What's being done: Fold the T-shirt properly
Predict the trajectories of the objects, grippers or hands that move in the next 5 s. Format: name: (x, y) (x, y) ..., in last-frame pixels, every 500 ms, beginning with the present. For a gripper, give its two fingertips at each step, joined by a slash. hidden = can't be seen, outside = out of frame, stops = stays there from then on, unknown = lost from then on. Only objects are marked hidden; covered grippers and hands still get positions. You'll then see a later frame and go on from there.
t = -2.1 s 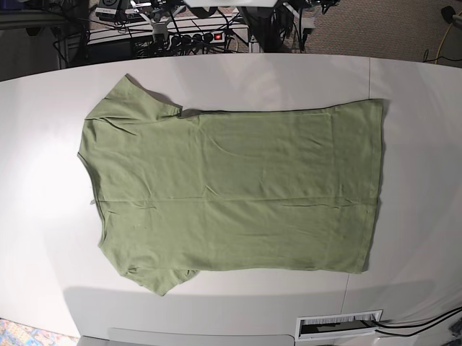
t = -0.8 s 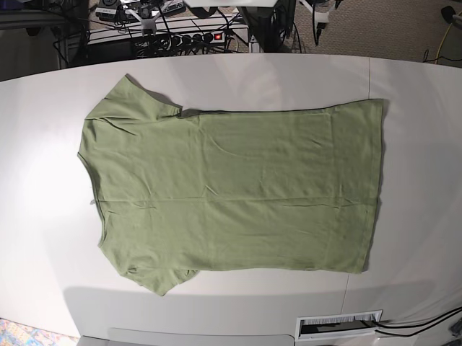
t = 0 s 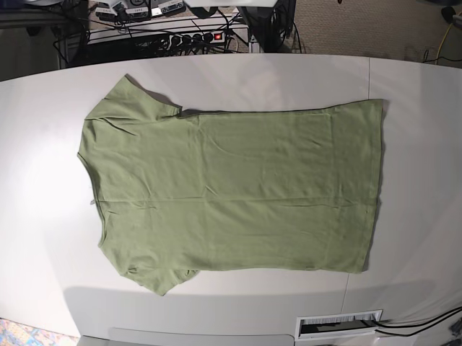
green T-shirt: (223, 189) (223, 189) (223, 189) (223, 189) (223, 189) (223, 189) (224, 189) (228, 183) (228, 182) (228, 182) (230, 171)
robot's left gripper: outside outside (375, 44)/(374, 43) (375, 102)/(374, 102) (374, 100)/(369, 90) (347, 100)/(344, 89) (347, 114)/(347, 112) (348, 101)/(348, 100) (347, 99)/(347, 98) (347, 99)/(347, 98) (352, 86)/(352, 85)
robot's right gripper: outside (81, 13)/(81, 14) (75, 42)/(74, 43) (66, 75)/(66, 75) (67, 78)/(64, 82) (72, 73)/(60, 87) (72, 73)/(60, 87) (87, 69)/(76, 84) (106, 68)/(97, 83) (119, 76)/(111, 89) (110, 70)/(109, 72)

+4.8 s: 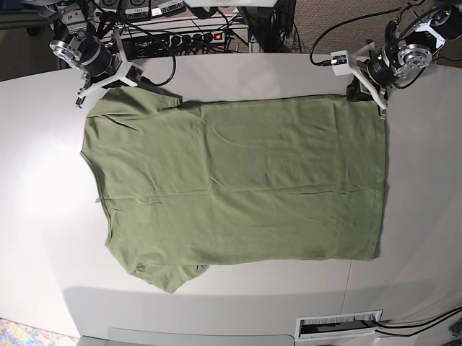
green T-shirt: (228, 182) (232, 158) (231, 152) (234, 162) (237, 167) (238, 167) (237, 166) (237, 166) (236, 166) (231, 155) (226, 137)
robot's left gripper: (347, 99)/(347, 98) (356, 73)/(356, 72) (361, 89)/(361, 88) (354, 129)/(353, 128) (359, 143)/(359, 142) (359, 144)/(356, 140) (360, 148)/(356, 141) (354, 143)/(354, 142) (355, 129)/(354, 129) (351, 115)/(351, 114) (350, 85)/(350, 84)
robot's right gripper: (111, 79)/(110, 81) (100, 62)/(100, 63) (92, 75)/(91, 76) (101, 115)/(100, 116) (97, 132)/(96, 133) (93, 140)/(92, 142) (96, 145)/(88, 152) (87, 137)/(86, 137) (96, 126)/(96, 126) (90, 116)/(90, 117) (75, 88)/(75, 88)

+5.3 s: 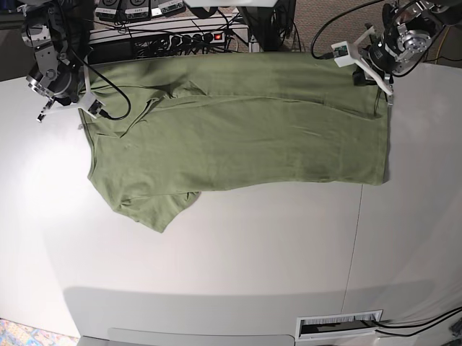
green T-shirt: (227, 125) (228, 125) (227, 125) (227, 125) (226, 125) (225, 125) (221, 124) (219, 123) (219, 123) (216, 122) (212, 121)
robot's left gripper: (355, 80)/(355, 79) (375, 139)/(374, 139) (406, 190)/(395, 182) (398, 190)/(386, 185) (372, 183)/(369, 182) (363, 186)/(362, 185) (344, 150)/(343, 149) (344, 147)/(343, 146) (344, 147)/(343, 146) (347, 147)/(346, 146) (339, 131)/(338, 130)
robot's right gripper: (68, 89)/(67, 90) (65, 112)/(65, 112) (90, 118)/(82, 125) (81, 124)/(72, 130) (78, 126)/(70, 132) (71, 153)/(62, 158) (95, 178)/(83, 186) (114, 215)/(102, 222) (121, 200)/(110, 207) (119, 190)/(118, 191) (113, 186)/(112, 187)

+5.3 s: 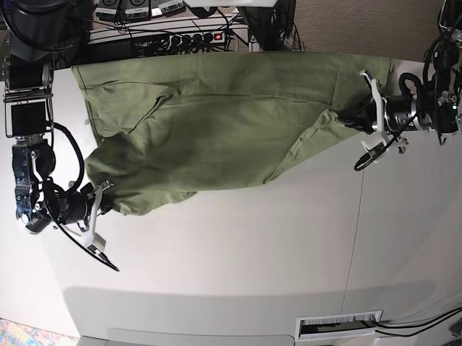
green T-shirt: (210, 120) (206, 117) (205, 111) (213, 101) (217, 96) (219, 91) (220, 87) (220, 84) (221, 89) (222, 102) (223, 123)
robot's left gripper: (340, 121)/(340, 120) (354, 115)/(353, 114) (358, 108)/(357, 107) (373, 108)/(372, 106) (369, 81)/(369, 80) (375, 83)/(374, 82) (375, 89)/(367, 75) (352, 96)/(351, 95) (350, 97)/(350, 96) (350, 116)/(350, 116) (350, 149)/(349, 149)
robot's right gripper: (104, 196)/(103, 197) (102, 202)/(101, 203) (108, 194)/(107, 195) (105, 154)/(104, 155) (104, 130)/(103, 131) (85, 132)/(84, 133) (89, 115)/(86, 120) (96, 116)/(95, 117) (95, 115)/(94, 116) (107, 140)/(107, 141) (109, 166)/(108, 167)

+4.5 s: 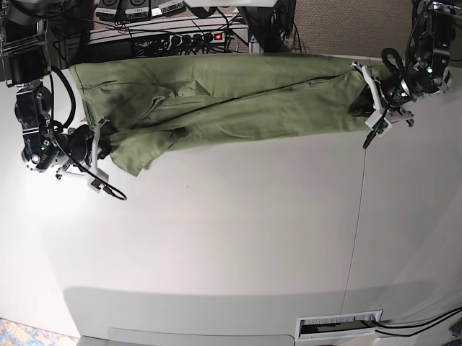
green T-shirt: (222, 102) (223, 123) (222, 129) (220, 129) (220, 129) (220, 128) stops
robot's left gripper: (350, 116)/(350, 116) (350, 149)/(349, 149) (348, 149)/(348, 149) (348, 150)/(347, 149) (348, 150)/(347, 149) (348, 150)/(347, 149) (348, 150)/(347, 149) (348, 150)/(348, 149) (346, 150)/(339, 145) (378, 153)/(367, 147) (395, 137)/(383, 134)
robot's right gripper: (107, 140)/(107, 141) (109, 166)/(108, 167) (109, 165)/(101, 173) (117, 140)/(109, 147) (128, 195)/(120, 201) (123, 182)/(117, 185) (137, 177)/(136, 178) (113, 142)/(113, 142) (110, 141)/(106, 145) (116, 135)/(112, 139) (116, 135)/(112, 138)

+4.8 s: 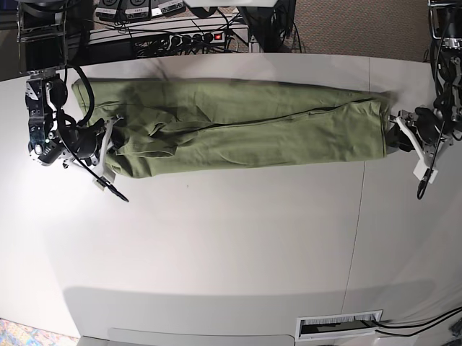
green T-shirt: (222, 125) (222, 125) (216, 127) (203, 128) (195, 129) (194, 129) (192, 126) (190, 126) (190, 128) (190, 129) (193, 131)
robot's left gripper: (399, 149)/(387, 145) (388, 134)/(377, 132) (362, 132)/(360, 131) (314, 148)/(312, 146) (239, 126)/(238, 124) (243, 139)/(232, 126) (276, 140)/(275, 140) (271, 136)/(270, 135) stops
robot's right gripper: (116, 135)/(112, 139) (116, 135)/(112, 138) (116, 135)/(112, 138) (119, 135)/(115, 139) (123, 136)/(119, 139) (123, 136)/(119, 139) (117, 132)/(113, 135) (84, 145)/(72, 151) (94, 124)/(82, 127) (103, 123)/(92, 124) (121, 121)/(112, 122)

